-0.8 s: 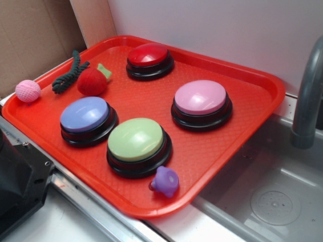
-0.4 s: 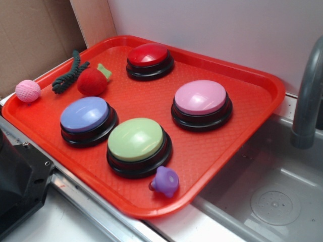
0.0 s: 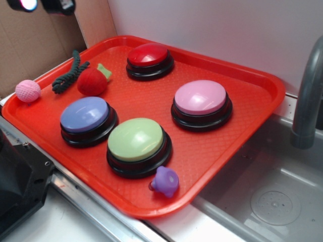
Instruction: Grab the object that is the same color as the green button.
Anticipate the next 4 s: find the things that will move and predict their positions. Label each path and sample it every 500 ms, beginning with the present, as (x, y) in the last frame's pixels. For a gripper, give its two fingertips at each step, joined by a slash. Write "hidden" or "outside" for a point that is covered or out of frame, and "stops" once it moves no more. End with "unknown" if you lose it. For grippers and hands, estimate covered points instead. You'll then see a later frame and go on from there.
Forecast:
dark green rope: (70, 75) (70, 75) (70, 75) (70, 75) (69, 76) (64, 73) (88, 47) (117, 26) (124, 40)
robot's right gripper: (33, 14)/(64, 17) (64, 32)/(92, 35) (44, 58)/(72, 60) (55, 85)/(82, 90) (60, 86)/(80, 90) (63, 82)/(73, 84) (79, 18)/(90, 19) (122, 8)/(134, 11) (111, 30)/(122, 33)

